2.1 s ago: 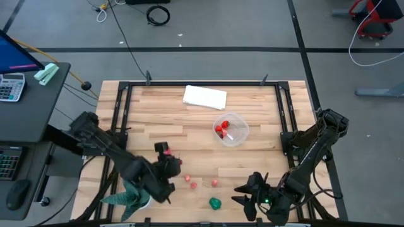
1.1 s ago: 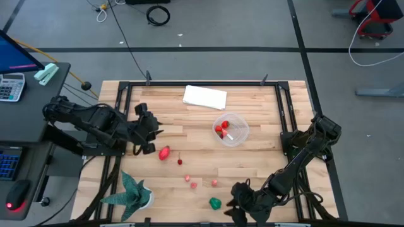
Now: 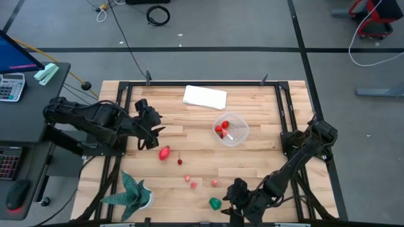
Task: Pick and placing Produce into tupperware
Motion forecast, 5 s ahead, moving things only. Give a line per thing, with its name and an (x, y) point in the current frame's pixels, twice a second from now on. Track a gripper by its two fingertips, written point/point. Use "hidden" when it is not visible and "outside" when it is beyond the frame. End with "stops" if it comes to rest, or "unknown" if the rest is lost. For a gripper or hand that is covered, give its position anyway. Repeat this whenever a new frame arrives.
green toy bell pepper: (215, 203) (215, 203) (215, 203) (215, 203) (214, 204) (213, 204) (212, 202) (218, 174) (227, 140) hidden hidden
robot's right gripper: (222, 213)/(224, 201) (219, 207)/(221, 196) (217, 209)/(220, 198) (216, 210)/(218, 197) (213, 213)/(216, 201) (212, 212)/(215, 200) (212, 210)/(214, 201) (214, 188)/(217, 178) (223, 139)/(230, 133) (230, 138)/(238, 133) (229, 139)/(236, 133)

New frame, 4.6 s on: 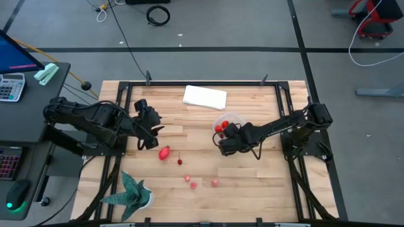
pink toy dragon fruit: (164, 153) (164, 153) hidden hidden hidden hidden hidden hidden hidden hidden (215, 138)
robot's left gripper: (162, 118)/(165, 127) (159, 127)/(162, 136) (161, 141)/(164, 150) (164, 157)/(167, 167) (164, 153)/(171, 162) (155, 155)/(163, 161) (166, 153)/(175, 159) (171, 148)/(181, 153) (176, 147)/(186, 152) (181, 145)/(188, 149) (209, 142)/(215, 146)
robot's right gripper: (229, 139)/(237, 133) (229, 139)/(236, 133) (229, 140)/(236, 132) (228, 133)/(236, 126) (230, 136)/(238, 128) (233, 151)/(239, 142) (236, 156)/(241, 145) (236, 155)/(241, 144) (236, 154)/(240, 142) (235, 151)/(239, 139) (235, 151)/(239, 139)

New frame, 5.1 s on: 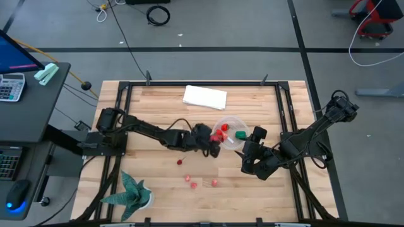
pink toy dragon fruit: (215, 138) (220, 127) (233, 130) (232, 133) (229, 139) stops
robot's left gripper: (215, 137)/(220, 142) (221, 124)/(227, 130) (235, 128)/(240, 134) (232, 130)/(238, 139) (220, 139)/(225, 147) (195, 165)/(199, 173) (184, 159)/(189, 166) (173, 162)/(177, 168) (169, 149)/(175, 156) (168, 154)/(174, 159) (174, 158)/(180, 163)
robot's right gripper: (235, 151)/(239, 139) (235, 146)/(240, 135) (233, 141)/(238, 130) (233, 139)/(238, 127) (233, 138)/(238, 127) (235, 140)/(241, 129) (236, 143)/(241, 132) (237, 147)/(241, 136) stops

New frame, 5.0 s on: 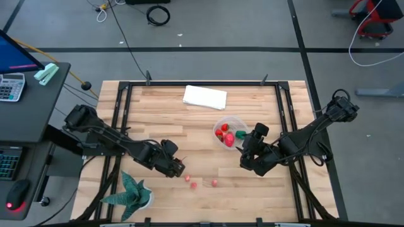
dark red cherry with stem: (180, 161) (180, 161) (180, 161) (180, 161) hidden hidden hidden (231, 138) stops
robot's left gripper: (174, 158)/(180, 163) (177, 160)/(182, 164) (178, 161)/(183, 166) (179, 161)/(182, 164) (216, 135)/(217, 136) (232, 136)/(233, 137) (230, 132)/(234, 138) (201, 115)/(207, 121) (183, 131)/(188, 140) (176, 133)/(182, 138) (180, 138)/(185, 143)
robot's right gripper: (236, 146)/(241, 135) (236, 146)/(241, 135) (236, 147)/(241, 135) (236, 147)/(241, 135) (236, 143)/(241, 132) (241, 138)/(246, 127) (241, 138)/(247, 127) (244, 146)/(249, 135) (244, 161)/(248, 150) (232, 188)/(233, 175) (219, 186)/(221, 174)

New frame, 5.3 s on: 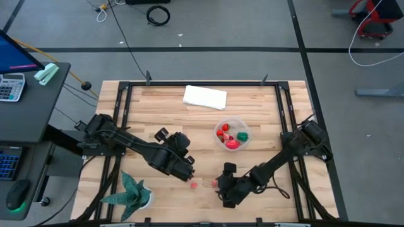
small pink toy fruit: (215, 183) (215, 183) (223, 167) (241, 133) (240, 134) (238, 127) stops
robot's left gripper: (180, 138)/(185, 143) (181, 138)/(184, 142) (181, 138)/(184, 142) (180, 141)/(184, 145) (181, 142)/(184, 146) (182, 149)/(186, 153) (184, 169)/(188, 176) (185, 175)/(190, 184) (183, 172)/(188, 181) (184, 174)/(189, 182) (191, 169)/(191, 170)
robot's right gripper: (216, 191)/(216, 180) (213, 187)/(215, 176) (217, 178)/(218, 174) (239, 136)/(241, 132) (239, 136)/(242, 132) (235, 140)/(239, 133) (237, 153)/(239, 145) (235, 148)/(238, 141) stops

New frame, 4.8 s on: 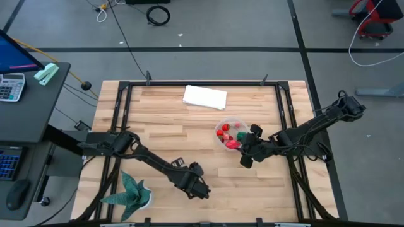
small pink toy fruit: hidden (194, 185) (194, 185) (194, 185) (194, 185) (194, 185) (194, 185) (194, 183) (194, 182) (156, 186) (152, 187)
robot's left gripper: (186, 174)/(188, 179) (209, 141)/(209, 142) (231, 131)/(233, 134) (218, 133)/(223, 141) (194, 130)/(198, 137) (192, 125)/(196, 132) (191, 123)/(195, 130) (191, 124)/(195, 132) (191, 128)/(195, 135) (191, 136)/(194, 143) (182, 141)/(186, 149)
robot's right gripper: (235, 148)/(237, 141) (235, 148)/(237, 141) (246, 151)/(248, 144) (245, 150)/(247, 142) (221, 178)/(220, 169) (204, 183)/(205, 175) (192, 187)/(193, 179) (193, 186)/(195, 178) (195, 184)/(195, 179) (216, 157)/(216, 156) (211, 171)/(212, 165)

